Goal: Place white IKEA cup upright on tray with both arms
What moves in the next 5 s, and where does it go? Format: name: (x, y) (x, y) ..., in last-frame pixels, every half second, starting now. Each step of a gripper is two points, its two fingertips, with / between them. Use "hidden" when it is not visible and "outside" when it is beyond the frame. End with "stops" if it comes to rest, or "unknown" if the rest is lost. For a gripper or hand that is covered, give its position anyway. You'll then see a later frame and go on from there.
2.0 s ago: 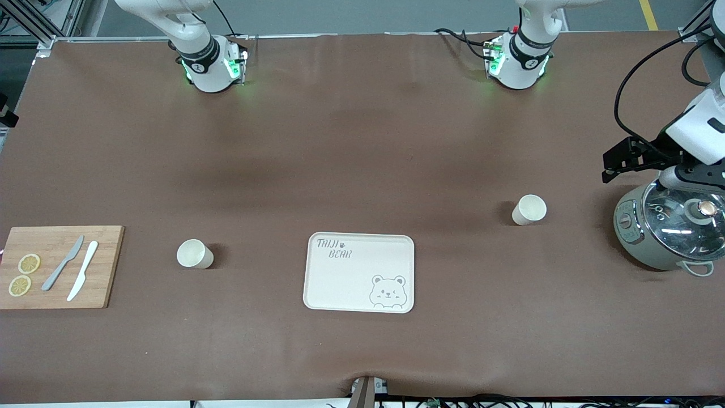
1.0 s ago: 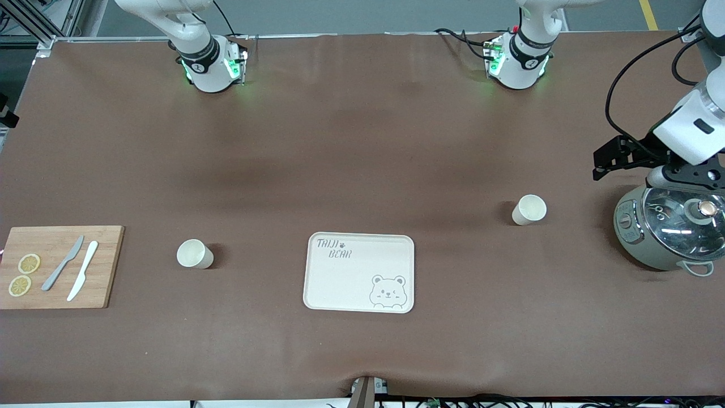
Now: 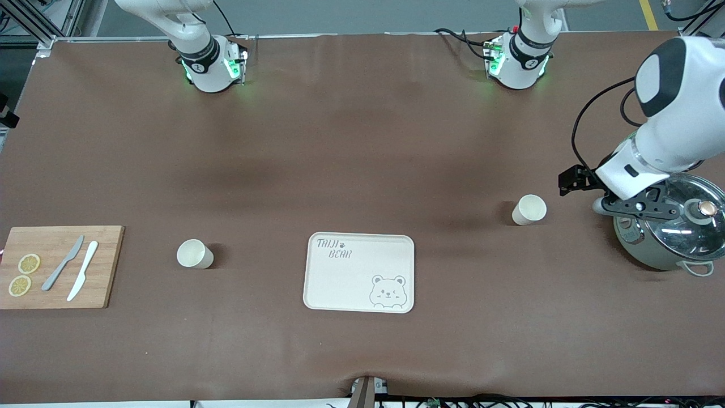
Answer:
robot's left gripper: (563, 193)/(603, 198) (558, 200)/(596, 205) (548, 201)/(583, 206) (538, 203)/(571, 208) (531, 211)/(562, 216) (541, 214)/(571, 220) (537, 213)/(567, 219) (535, 211)/(565, 217) (540, 214)/(557, 217) (548, 216)/(549, 216) (548, 216)/(549, 216)

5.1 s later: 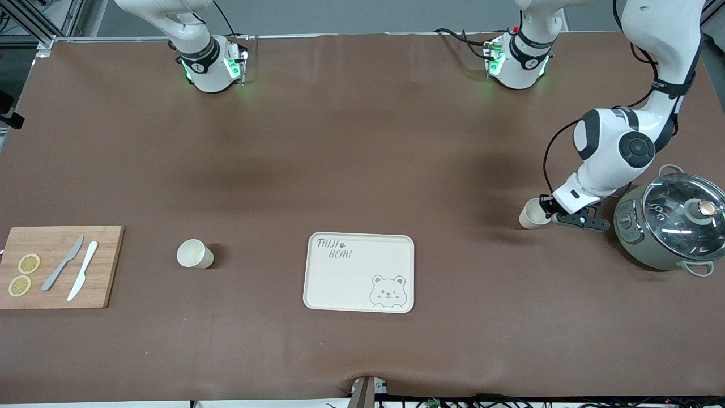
white cup: (536, 213) (544, 205) (558, 194) (563, 190) (549, 190) (505, 191) (459, 193) (419, 196) (400, 212) (385, 231) (381, 249)
robot's left gripper: (548, 216)/(549, 216) (557, 208)/(559, 209) (574, 196)/(575, 196) (580, 191)/(582, 191) (572, 192)/(574, 192) (522, 191)/(524, 191) (463, 187)/(465, 187) (433, 195)/(435, 195) (416, 216)/(418, 216) (398, 232)/(400, 232) (394, 249)/(395, 249)
robot's right gripper: outside/(19, 122) outside/(19, 122) outside/(19, 122) outside/(19, 122) outside/(19, 122) outside/(19, 122) outside/(19, 123) outside/(24, 127) outside/(26, 131) outside/(44, 143) outside/(32, 164)

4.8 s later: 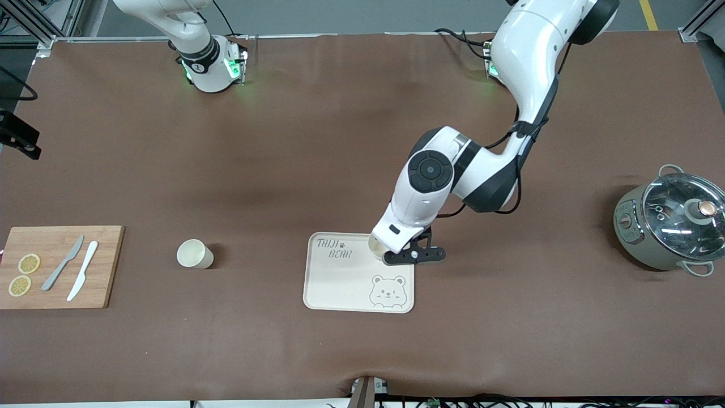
white cup: (383, 245) (379, 255) (380, 260) stops
robot's left gripper: (396, 243)/(398, 243) (391, 254)/(392, 253) (392, 260)/(393, 260) (390, 262)/(391, 262) (390, 262)/(392, 262) (384, 263)/(397, 262) (377, 262)/(405, 261) (376, 262)/(408, 260) (397, 257)/(431, 256) (459, 254)/(500, 255) (545, 249)/(590, 254)
robot's right gripper: outside/(36, 152) outside/(21, 170) outside/(28, 194) (1, 198)/(50, 197) outside/(46, 174) stops

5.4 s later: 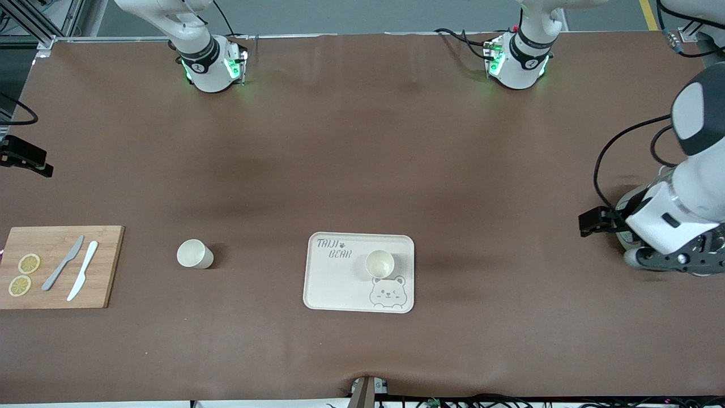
robot's left gripper: (583, 233)/(630, 237) (611, 209)/(659, 210) (620, 182)/(670, 184) (614, 160)/(663, 161) (608, 150)/(655, 152) (598, 147)/(645, 151) (598, 148)/(645, 151) (599, 148)/(647, 152) (601, 148)/(649, 152) (607, 149)/(655, 153) (606, 149)/(655, 153)
robot's right gripper: outside/(48, 170) (36, 193)/(85, 191) (66, 236)/(111, 234) (70, 250)/(114, 249) (95, 264)/(135, 262) (116, 264)/(153, 262) (133, 262)/(168, 260) (144, 261)/(178, 259) (153, 264)/(186, 261) (163, 257)/(194, 254) (162, 255)/(194, 252)

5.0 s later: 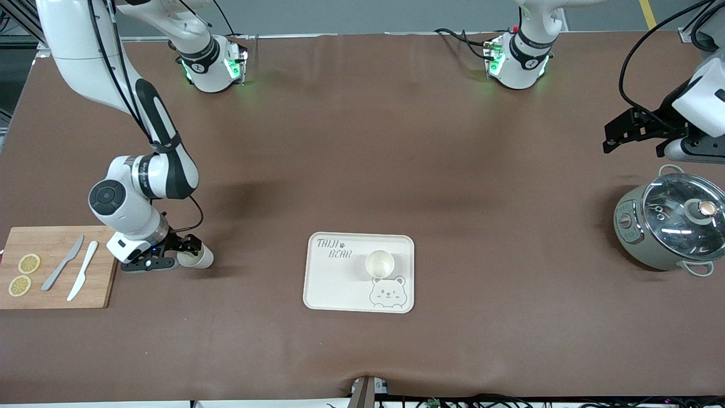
white cup: (195, 254) (195, 254) (195, 254) (193, 252) (193, 252) (193, 252) (189, 245) (183, 234) (220, 234) (259, 235) (294, 244)
robot's right gripper: (162, 255)/(194, 252) (157, 253)/(189, 251) (159, 253)/(187, 251) (171, 253)/(181, 252) (176, 253)/(179, 253) (178, 253)/(179, 253) (175, 247)/(176, 247) (167, 235)/(169, 235) (211, 233)/(213, 233) (244, 234)/(245, 234) (290, 239)/(291, 239)

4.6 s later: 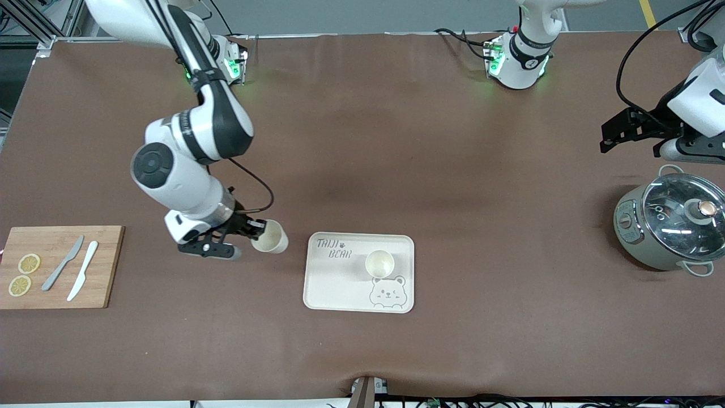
white cup: (270, 236) (304, 247) (314, 255) (316, 262) (318, 267) (320, 267) stops
robot's right gripper: (256, 235)/(257, 235) (297, 243)/(299, 244) (301, 257)/(302, 258) (303, 266)/(305, 267) (307, 266)/(309, 266) (314, 265)/(315, 265) (310, 264)/(318, 266) (299, 261)/(328, 267) (294, 254)/(325, 262) (224, 222)/(263, 229) (102, 194)/(147, 198)

